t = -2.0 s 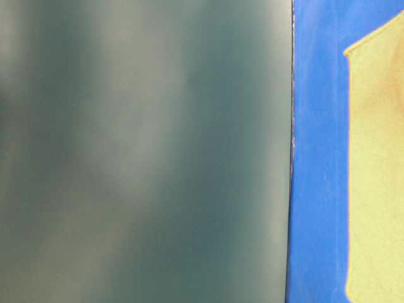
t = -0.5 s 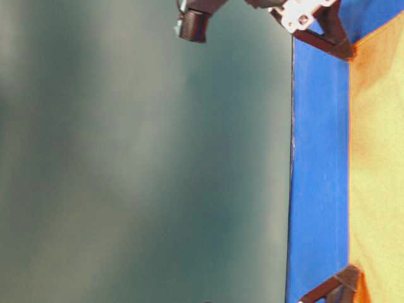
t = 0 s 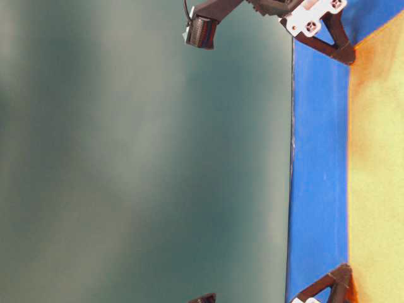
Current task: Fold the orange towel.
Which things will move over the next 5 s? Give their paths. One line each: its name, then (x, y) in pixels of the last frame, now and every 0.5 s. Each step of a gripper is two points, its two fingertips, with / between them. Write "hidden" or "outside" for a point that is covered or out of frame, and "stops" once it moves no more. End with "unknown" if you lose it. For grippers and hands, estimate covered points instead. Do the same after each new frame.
orange towel: (377, 164) (371, 164) (366, 165) (374, 160) (394, 99) (403, 22) hidden hidden hidden hidden hidden
left gripper: (346, 264)/(350, 268) (327, 268)/(331, 271) (317, 270)/(321, 275) (318, 274)/(323, 278) outside outside outside outside outside outside outside
right gripper: (351, 64)/(354, 60) (334, 65)/(338, 61) (325, 64)/(329, 61) (343, 40)/(348, 36) (372, 9)/(378, 5) outside outside outside (388, 11)/(403, 8) (398, 15)/(403, 11) (403, 15)/(403, 11)

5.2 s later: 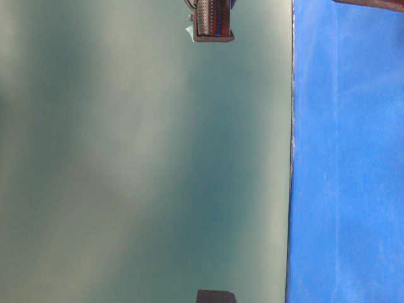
orange towel: hidden (377, 148) (349, 146) (320, 143) (314, 121) (324, 81) (341, 30) (357, 83) (364, 112) (366, 125) (366, 125)
left gripper: outside outside outside (252, 190)/(259, 196) (249, 129)/(257, 135) (254, 46)/(263, 51) (280, 3)/(293, 3) (369, 112)/(373, 119) (403, 167)/(403, 190) (398, 191)/(403, 233) (282, 251)/(305, 282)
right gripper: (403, 14)/(403, 9) (362, 4)/(366, 1) (306, 40)/(310, 36) (249, 75)/(253, 71) (228, 110)/(232, 105) (229, 133)/(232, 128) outside (287, 138)/(291, 134) (291, 139)/(295, 135) (296, 140)/(301, 135) (246, 85)/(252, 80)

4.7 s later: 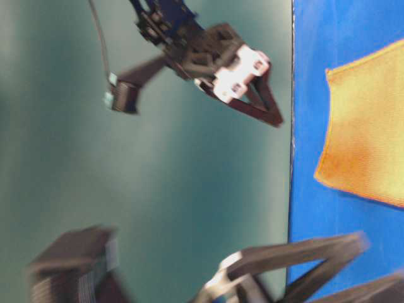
orange towel: (366, 125) (366, 125) (366, 125) (366, 125) (366, 125) (366, 125) (367, 124) (367, 127) (353, 134) (337, 131) (340, 128)
left gripper: (365, 239)/(403, 271) (228, 259)/(240, 289) (190, 297)/(197, 302) (203, 258)/(210, 263) (245, 212)/(253, 216) (308, 177)/(314, 181) (334, 172)/(338, 176) (332, 175)/(336, 179) (299, 179)/(302, 182) (273, 184)/(277, 187) (291, 197)/(297, 202)
right gripper: (277, 126)/(282, 121) (226, 58)/(232, 53) (205, 7)/(212, 2) (209, 21)/(216, 16) (252, 49)/(258, 44) (318, 79)/(323, 74) (339, 81)/(342, 78) (338, 83)/(342, 80) (306, 87)/(310, 83) (274, 81)/(278, 77) (286, 65)/(291, 61)

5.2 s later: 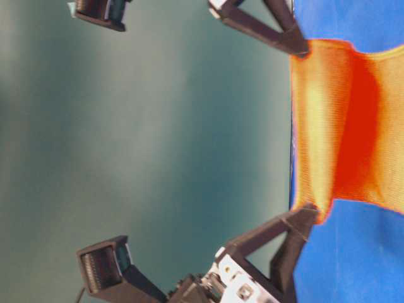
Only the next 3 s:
orange towel: (346, 126) (377, 129) (384, 125) stops
left gripper: (311, 205)/(316, 210) (388, 214)/(389, 221) (399, 218)/(403, 239) (309, 255)/(328, 281) (218, 292)/(227, 300) outside outside
right gripper: (303, 57)/(308, 52) (385, 48)/(387, 43) (403, 47)/(403, 40) (285, 44)/(293, 35) (199, 24)/(208, 15) outside outside

